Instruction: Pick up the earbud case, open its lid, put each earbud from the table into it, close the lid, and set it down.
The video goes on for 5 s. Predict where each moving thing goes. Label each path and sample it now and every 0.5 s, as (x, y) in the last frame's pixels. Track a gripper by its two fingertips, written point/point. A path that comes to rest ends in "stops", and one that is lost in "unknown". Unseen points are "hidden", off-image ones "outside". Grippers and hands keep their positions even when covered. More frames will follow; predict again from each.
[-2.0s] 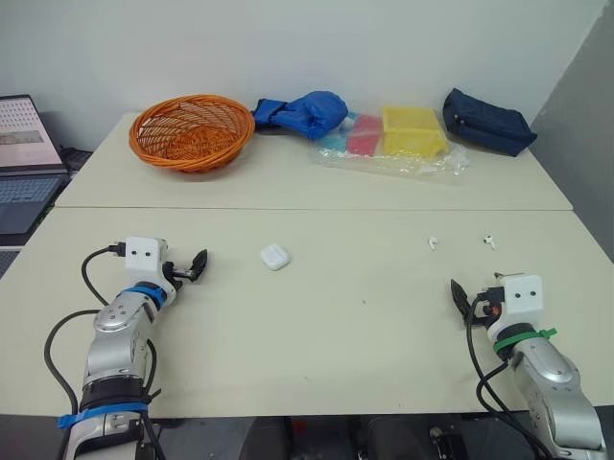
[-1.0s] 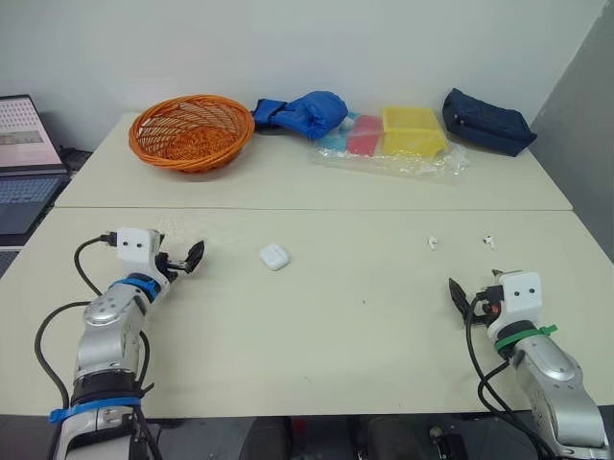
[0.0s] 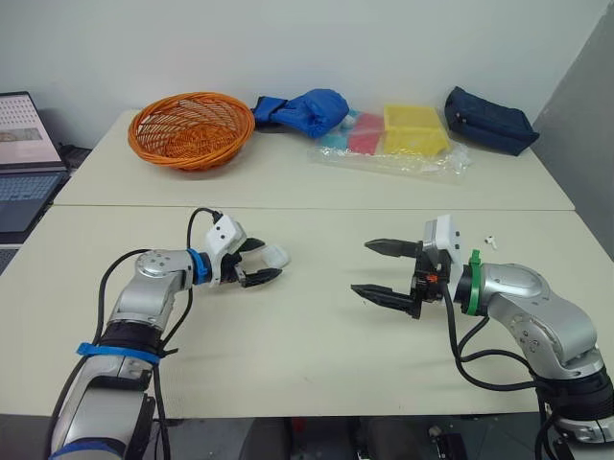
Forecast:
white earbud case: (274, 257) (274, 254) (302, 234) (328, 225) (338, 226) (339, 225) (342, 221) (341, 239) (336, 243) stops
left gripper: (282, 270)/(266, 243) (281, 268)/(266, 245) (304, 250)/(299, 219) (326, 243)/(329, 207) (334, 244)/(339, 208) (332, 246)/(337, 208) (321, 250)/(325, 201) (315, 241)/(324, 198) (323, 250)/(332, 222) (325, 254)/(335, 227) (327, 258)/(337, 231)
right gripper: (350, 287)/(364, 244) (354, 287)/(367, 245) (356, 276)/(371, 243) (331, 256)/(348, 233) (319, 243)/(335, 229) (320, 236)/(334, 229) (325, 231)/(338, 223) (329, 250)/(343, 236) (325, 254)/(339, 239) stops

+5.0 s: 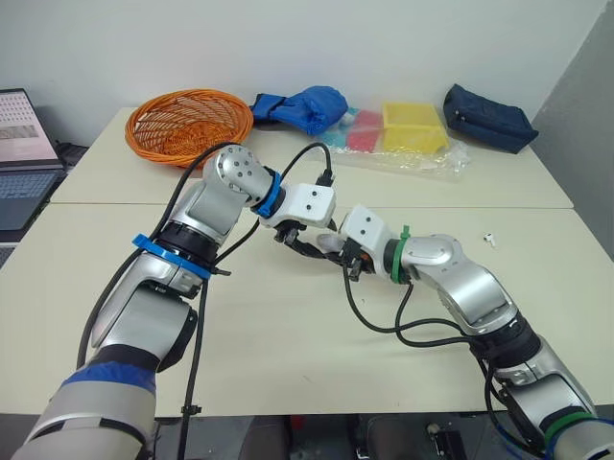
white earbud case: (332, 243) (334, 241) (334, 242) (337, 249) (326, 249) (337, 242) (339, 250) (343, 246) (343, 244) (342, 243) (320, 230)
left gripper: (327, 258)/(337, 231) (329, 254)/(335, 233) (330, 251)/(334, 235) (334, 259)/(336, 243) (330, 261)/(324, 248) (341, 255)/(334, 243) (342, 261)/(336, 250) (347, 258)/(341, 247) (347, 258)/(340, 247) (346, 258)/(340, 247) (326, 243)/(318, 234)
right gripper: (323, 255)/(337, 239) (326, 253)/(339, 237) (324, 253)/(339, 237) (338, 266)/(353, 227) (346, 253)/(361, 206) (339, 252)/(349, 205) (337, 237)/(351, 194) (345, 255)/(357, 211) (344, 248)/(357, 206) (346, 236)/(361, 197) (377, 237)/(399, 208)

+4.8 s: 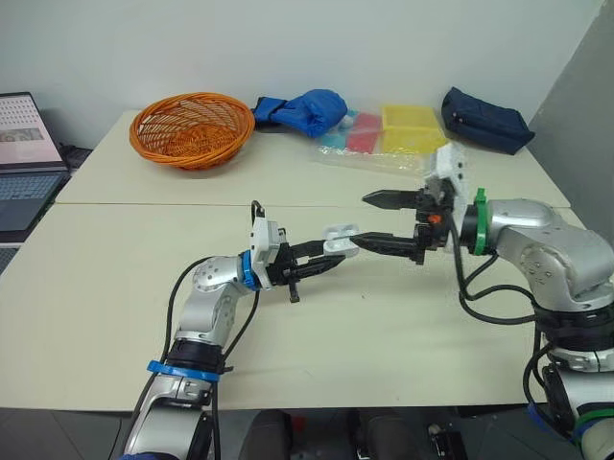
white earbud case: (342, 241) (287, 214) (287, 207) (286, 200) (288, 195) (289, 219) (288, 226) (288, 224) (288, 223) (291, 216) (297, 205)
white earbud: hidden (433, 242) hidden hidden hidden (543, 327) (548, 332) (554, 339) (552, 338) (457, 282) (344, 199)
left gripper: (346, 256)/(340, 245) (296, 224)/(285, 218) (297, 218)/(285, 211) (297, 211)/(284, 205) (298, 206)/(286, 200) (299, 229)/(287, 223) (299, 237)/(286, 230) (299, 235)/(286, 228) (298, 234)/(286, 227) (301, 227)/(289, 221) (308, 216)/(295, 210)
right gripper: (348, 238)/(362, 198) (419, 236)/(454, 223) (421, 237)/(448, 228) (423, 238)/(442, 232) (426, 243)/(434, 241) (506, 306)/(511, 299) (543, 337)/(547, 328) (549, 345)/(551, 324) (548, 345)/(549, 327) (453, 287)/(456, 276) (337, 202)/(344, 194)

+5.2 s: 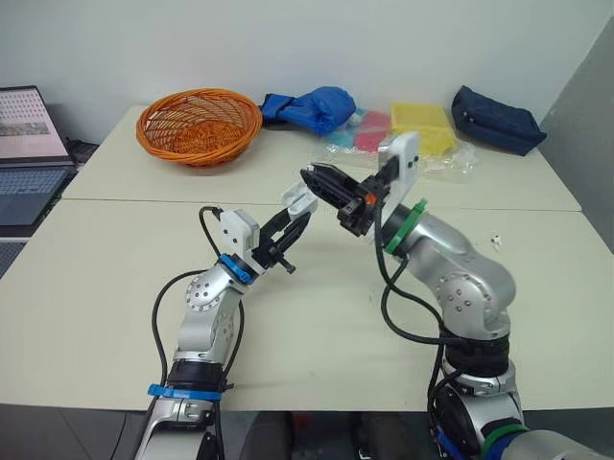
white earbud: (310, 169) (300, 184) (294, 194) (294, 196) (296, 199) (298, 206) stops
right gripper: (300, 171)/(310, 164) (291, 185)/(301, 178) (286, 195)/(296, 188) (286, 197)/(296, 190) (286, 200)/(301, 190) (284, 206)/(306, 191) (325, 203)/(345, 184) (452, 222)/(490, 214) (465, 236)/(497, 225) (468, 246)/(493, 241) (472, 262)/(486, 256)

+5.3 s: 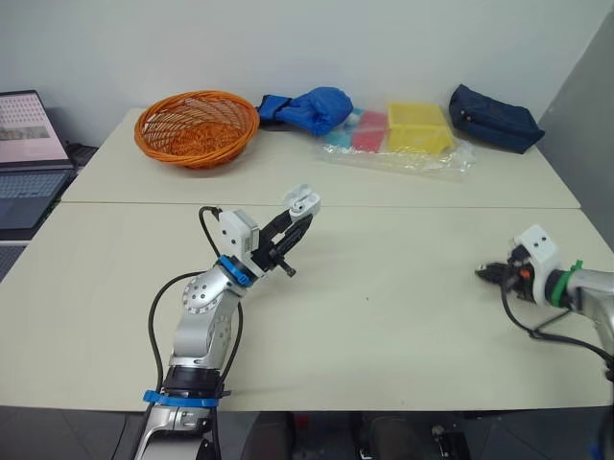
white earbud case: (302, 202) (304, 212) (307, 215) (308, 214) (316, 209) (319, 207) (323, 205) (325, 204) (324, 205) (326, 204) (329, 203)
white earbud: (298, 207) (300, 217) (303, 220) (305, 218) (312, 213) (315, 212) (319, 210) (321, 209) (319, 210) (321, 209) (324, 208)
white earbud: (483, 268) (535, 321) (553, 333) (554, 332) (558, 333) (488, 295) (401, 222) (345, 177) (337, 186) (337, 192) (337, 197)
left gripper: (313, 214)/(299, 206) (314, 224)/(301, 217) (318, 227)/(304, 220) (319, 226)/(305, 218) (326, 221)/(313, 213) (329, 219)/(316, 212) (333, 217)/(320, 210) (335, 216)/(322, 208) (334, 217)/(321, 209) (337, 217)/(323, 208) (340, 216)/(326, 207)
right gripper: (475, 272)/(483, 265) (529, 327)/(533, 317) (547, 340)/(549, 325) (548, 338)/(549, 317) (550, 340)/(550, 325) (484, 300)/(488, 289) (395, 225)/(402, 216) (336, 179)/(345, 171) (328, 186)/(337, 178) (329, 190)/(339, 181) (330, 195)/(341, 184)

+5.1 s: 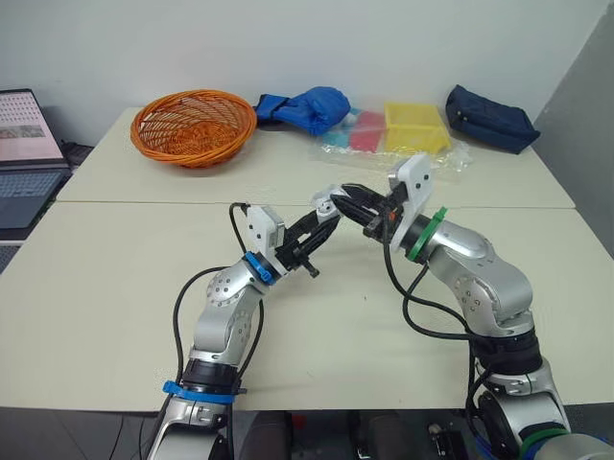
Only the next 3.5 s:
white earbud case: (329, 203) (331, 196) (342, 204) (344, 219) (344, 226) (343, 221) (329, 256) (320, 276)
white earbud: (324, 208) (327, 201) (338, 208) hidden hidden hidden hidden hidden
white earbud: (337, 198) (340, 194) (351, 201) hidden hidden hidden hidden hidden
left gripper: (341, 216)/(326, 207) (342, 210)/(328, 201) (351, 218)/(338, 208) (351, 229)/(340, 219) (351, 234)/(341, 224) (350, 229)/(341, 219) (335, 260)/(329, 257) (325, 279)/(321, 280)
right gripper: (330, 195)/(342, 185) (350, 183)/(365, 173) (368, 187)/(378, 179) (350, 199)/(358, 192) (341, 204)/(348, 197) (348, 200)/(353, 190) (366, 263)/(375, 230) (377, 300)/(388, 254)

